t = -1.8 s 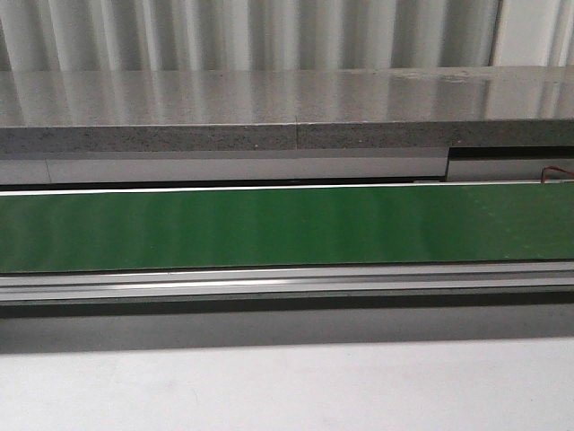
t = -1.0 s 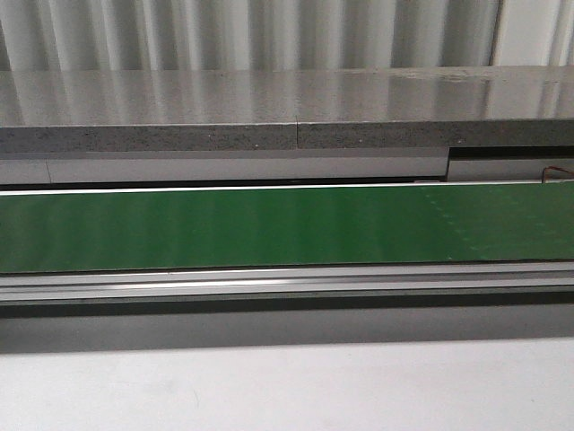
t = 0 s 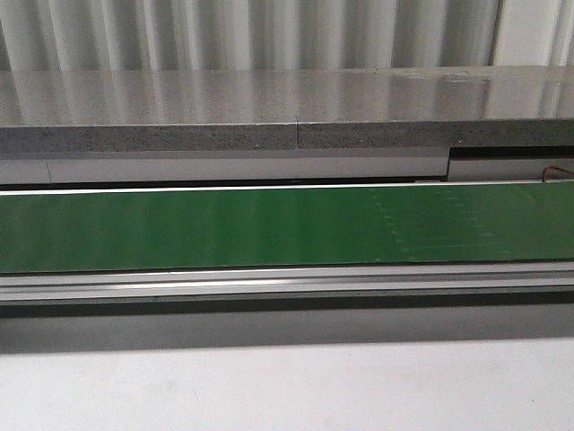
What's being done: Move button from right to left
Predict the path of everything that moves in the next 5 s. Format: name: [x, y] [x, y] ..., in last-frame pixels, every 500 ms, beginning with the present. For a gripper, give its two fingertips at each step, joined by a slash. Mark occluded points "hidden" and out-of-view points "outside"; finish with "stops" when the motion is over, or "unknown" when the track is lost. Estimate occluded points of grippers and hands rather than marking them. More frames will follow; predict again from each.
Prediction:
yellow push button with blue base: hidden hidden hidden hidden hidden hidden hidden hidden hidden [572, 189] [563, 197]

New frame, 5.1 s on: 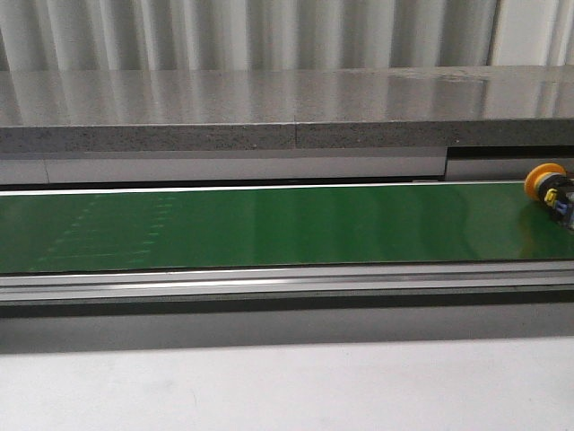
yellow push button with blue base: [561, 198] [535, 201] [506, 203] [475, 204] [443, 205] [410, 205] [377, 206] [344, 207] [311, 207] [279, 208] [247, 209]
robot's left gripper: outside outside outside outside outside outside outside outside [59, 217]/[136, 185] [192, 240]/[265, 213] [200, 253]/[272, 236]

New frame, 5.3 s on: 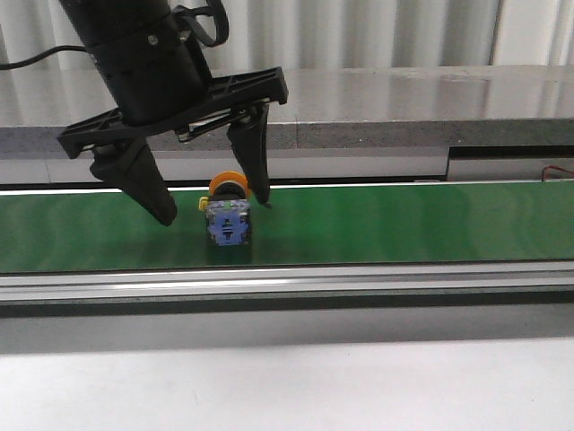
yellow push button with blue base: [228, 209] [206, 210] [165, 157] [18, 136] hidden hidden hidden hidden hidden hidden hidden
robot's left gripper: [191, 252]/[264, 238] [200, 271]/[245, 265] [164, 216]/[200, 212] outside/[26, 193] outside outside outside outside outside outside outside

